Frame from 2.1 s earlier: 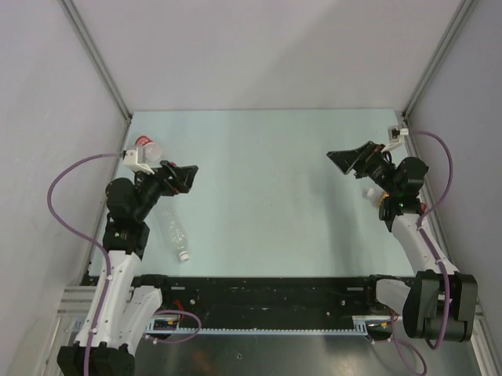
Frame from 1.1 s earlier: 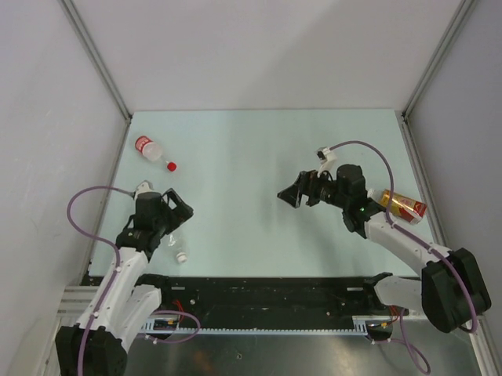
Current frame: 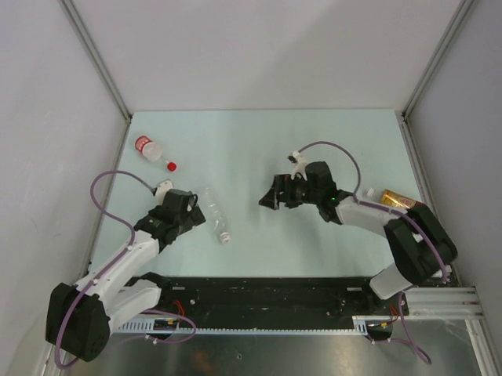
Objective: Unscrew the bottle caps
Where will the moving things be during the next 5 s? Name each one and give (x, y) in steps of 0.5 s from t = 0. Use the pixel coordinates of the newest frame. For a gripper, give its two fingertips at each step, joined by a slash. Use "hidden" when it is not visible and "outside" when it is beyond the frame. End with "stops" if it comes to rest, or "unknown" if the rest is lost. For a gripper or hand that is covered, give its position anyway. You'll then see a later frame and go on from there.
clear plastic bottle: (215, 214) (212, 217) (214, 210) (211, 189) (205, 177) (204, 176) (207, 179) (233, 172) (255, 191) (250, 223) (246, 237)
white bottle cap: (225, 237) (217, 241) (215, 236) (220, 224) (224, 217) (224, 218) (227, 221) (257, 201) (279, 213) (280, 237) (277, 246)
robot's left gripper: (175, 228)/(199, 216) (198, 214)/(219, 207) (209, 211)/(223, 207) (208, 176)/(217, 173) (209, 171)/(214, 170) (210, 170)/(213, 171) (213, 173)/(220, 178) (202, 186)/(224, 192) (218, 189)/(244, 208) (233, 206)/(244, 238) (243, 221)/(246, 254)
robot's right gripper: (260, 202)/(276, 199) (250, 214)/(267, 211) (254, 209)/(272, 204) (247, 197)/(258, 193) (228, 217)/(230, 211) (221, 216)/(221, 212) (221, 218)/(221, 216) (264, 187)/(267, 187) (277, 214)/(281, 213) (276, 239)/(279, 237) (274, 246)/(275, 244)

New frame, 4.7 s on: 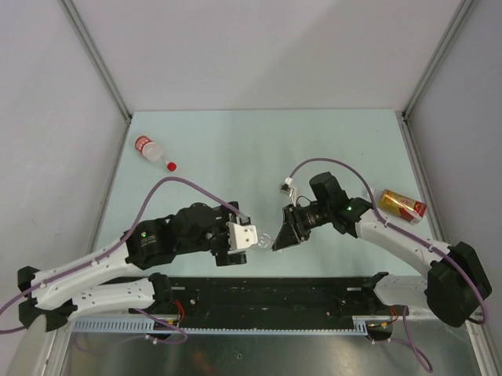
clear plastic bottle: (246, 236) (246, 238) (253, 235) (261, 231) (268, 227) (269, 230) (269, 233) (270, 236) (277, 229) (276, 223) (273, 221)
white bottle cap: (277, 246) (278, 246) (281, 232) (284, 218) (288, 203) (286, 200) (284, 198) (281, 198) (286, 191) (288, 185) (283, 183)
robot's left gripper: (240, 217)/(245, 250) (240, 219)/(244, 252) (241, 226)/(243, 243) (252, 233)/(256, 249) (266, 228)/(274, 241) (271, 225)/(278, 238) (276, 233)/(281, 245) (273, 229)/(281, 244) (260, 222)/(276, 242) (269, 227)/(283, 249) (274, 236)/(278, 245)
robot's right gripper: (273, 247)/(276, 245) (274, 246)/(275, 244) (275, 232)/(277, 230) (296, 176)/(303, 169) (286, 183)/(297, 177) (273, 209)/(280, 198) (275, 207)/(280, 198) (269, 199)/(271, 194) (281, 191)/(284, 188) (279, 188)/(282, 185) (275, 185)/(276, 182)

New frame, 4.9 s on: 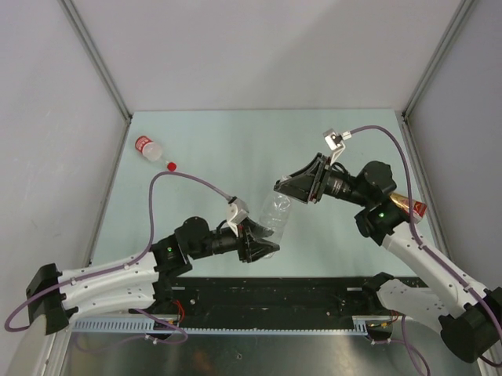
clear plastic bottle: (273, 220) (269, 224) (258, 215) (254, 219) (253, 222) (253, 223) (253, 224) (254, 232) (256, 242) (261, 262) (259, 251)
white bottle cap: (283, 183) (281, 188) (273, 187) (271, 192) (269, 195) (270, 196) (271, 196) (272, 202) (273, 210) (277, 229) (272, 218)
robot's left gripper: (274, 235)/(279, 246) (267, 237)/(273, 247) (249, 231)/(258, 240) (236, 230)/(246, 240) (232, 226)/(242, 235) (235, 228)/(245, 237) (234, 229)/(244, 238) (235, 232)/(246, 242) (249, 247)/(256, 258) (265, 274)/(266, 288) (263, 262)/(266, 276)
robot's right gripper: (275, 185)/(277, 181) (275, 183)/(279, 173) (278, 174)/(288, 170) (265, 187)/(278, 186) (266, 192)/(277, 192) (268, 191)/(273, 192) (268, 192)/(272, 192) (268, 193)/(271, 193) (267, 202)/(268, 199) (273, 234)/(271, 226) (270, 223)/(271, 199)

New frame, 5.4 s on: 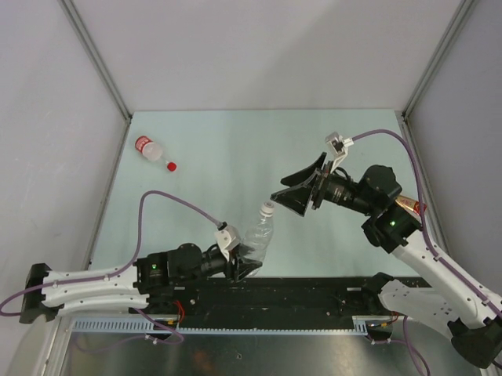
clear plastic bottle: (256, 239) (259, 229) (258, 225) (258, 226) (259, 227) (260, 227) (261, 239) (264, 258) (269, 276) (266, 278) (264, 264)
white bottle cap: (267, 208) (274, 202) (276, 203) (278, 205) (278, 206) (278, 205) (281, 212) (283, 225) (290, 245) (288, 246) (281, 233)
robot's left gripper: (256, 251)/(262, 262) (248, 238)/(257, 248) (236, 232)/(245, 241) (233, 232)/(242, 241) (234, 232)/(243, 240) (236, 233)/(245, 243) (252, 243)/(260, 253) (264, 270)/(266, 284) (271, 291)/(266, 305) (268, 291)/(263, 305) (269, 278)/(267, 292)
robot's right gripper: (272, 194)/(281, 180) (273, 184)/(288, 181) (271, 190)/(285, 190) (273, 200)/(284, 201) (277, 202)/(281, 203) (277, 202)/(280, 201) (281, 204)/(283, 200) (282, 229)/(280, 222) (290, 248)/(285, 238) (290, 249)/(284, 237) (296, 237)/(290, 204)

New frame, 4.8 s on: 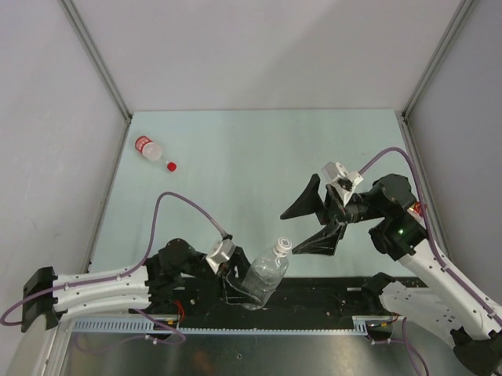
clear plastic bottle: (265, 275) (262, 250) (261, 224) (256, 216) (264, 223) (267, 224) (271, 229) (274, 247) (273, 272) (270, 269) (264, 243)
white bottle cap: (283, 245) (277, 218) (276, 194) (273, 189) (280, 198) (283, 200) (288, 202) (293, 212) (300, 219) (301, 206) (293, 202)
robot's left gripper: (269, 287)/(264, 301) (264, 262)/(265, 275) (254, 237)/(262, 247) (243, 229)/(254, 238) (246, 232)/(256, 241) (247, 234)/(257, 243) (259, 235)/(269, 244) (274, 259)/(278, 271) (279, 280)/(276, 295) (277, 280)/(273, 296) (271, 252)/(273, 265)
robot's right gripper: (292, 248)/(281, 217) (296, 227)/(293, 196) (284, 196)/(294, 182) (277, 192)/(291, 190) (278, 193)/(286, 194) (281, 196)/(286, 196) (286, 196)/(290, 195) (289, 216)/(289, 209) (297, 226)/(295, 216) (299, 205)/(300, 196) (289, 203)/(293, 198)

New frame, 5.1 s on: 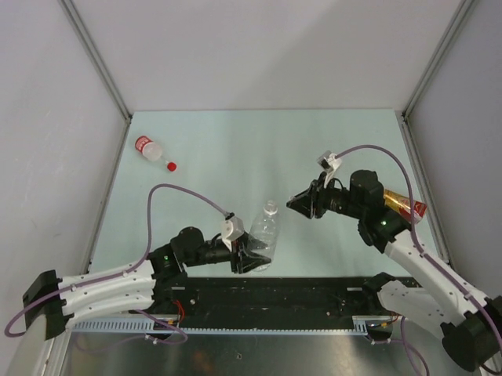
clear plastic bottle: (263, 237) (248, 220) (243, 218) (243, 219) (248, 226) (255, 232) (262, 238) (268, 236) (276, 231) (292, 205) (297, 189)
robot's left gripper: (267, 246)/(271, 258) (248, 232)/(255, 239) (248, 231)/(254, 238) (248, 233)/(254, 240) (251, 240)/(257, 247) (261, 249)/(265, 257) (266, 252)/(269, 261) (262, 244)/(271, 263) (243, 226)/(259, 244) (242, 230)/(258, 247) (242, 231)/(258, 248)
robot's right gripper: (288, 202)/(293, 198) (287, 208)/(293, 206) (286, 217)/(303, 214) (284, 211)/(304, 206) (282, 205)/(297, 197) (272, 203)/(276, 192) (265, 205)/(267, 202) (264, 206)/(265, 203) (273, 201)/(277, 197) (293, 181)/(298, 177) (293, 161)/(299, 157)

